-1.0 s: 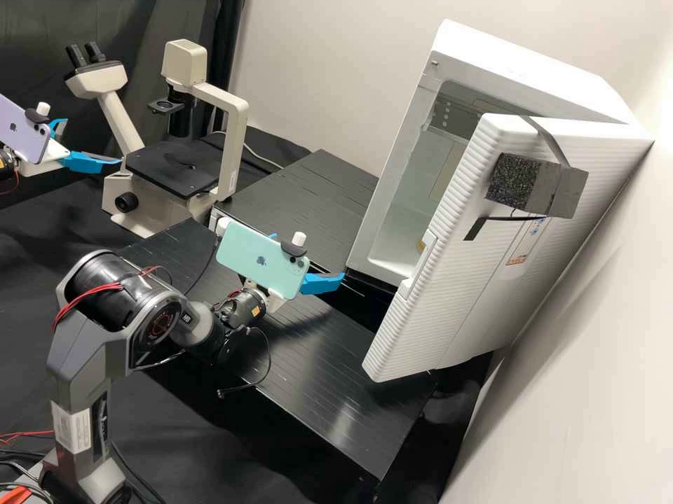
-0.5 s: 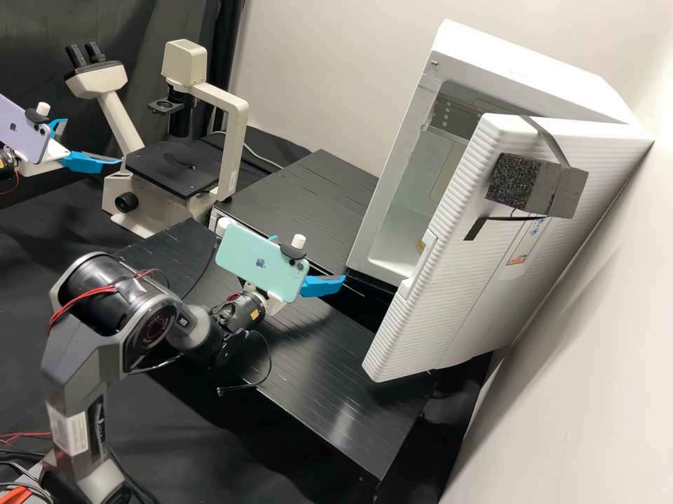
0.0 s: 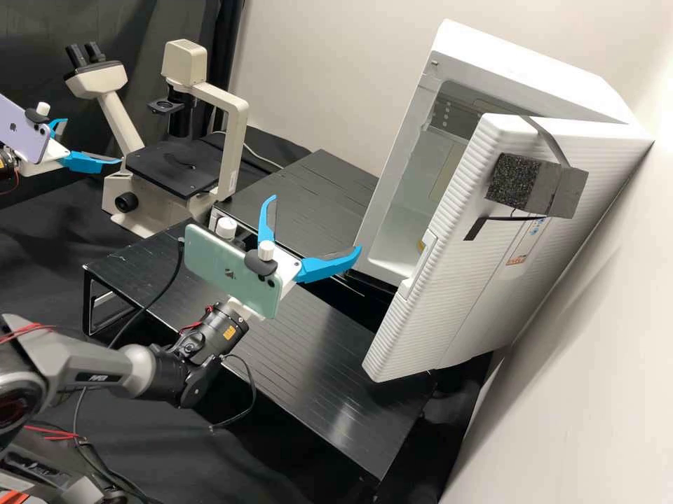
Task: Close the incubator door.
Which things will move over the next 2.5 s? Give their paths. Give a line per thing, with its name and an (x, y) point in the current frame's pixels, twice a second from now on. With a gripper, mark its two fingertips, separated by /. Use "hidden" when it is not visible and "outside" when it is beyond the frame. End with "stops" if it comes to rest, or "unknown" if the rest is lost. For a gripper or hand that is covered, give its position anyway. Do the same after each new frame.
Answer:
white ribbed incubator door: (502, 239) (502, 239) (502, 239) (490, 226) (482, 208) (482, 204)
right gripper: (361, 247)/(276, 195) (412, 303)/(331, 220) (430, 330)/(356, 248) (409, 299)/(335, 223) (377, 254)/(296, 194) (377, 251)/(299, 196)

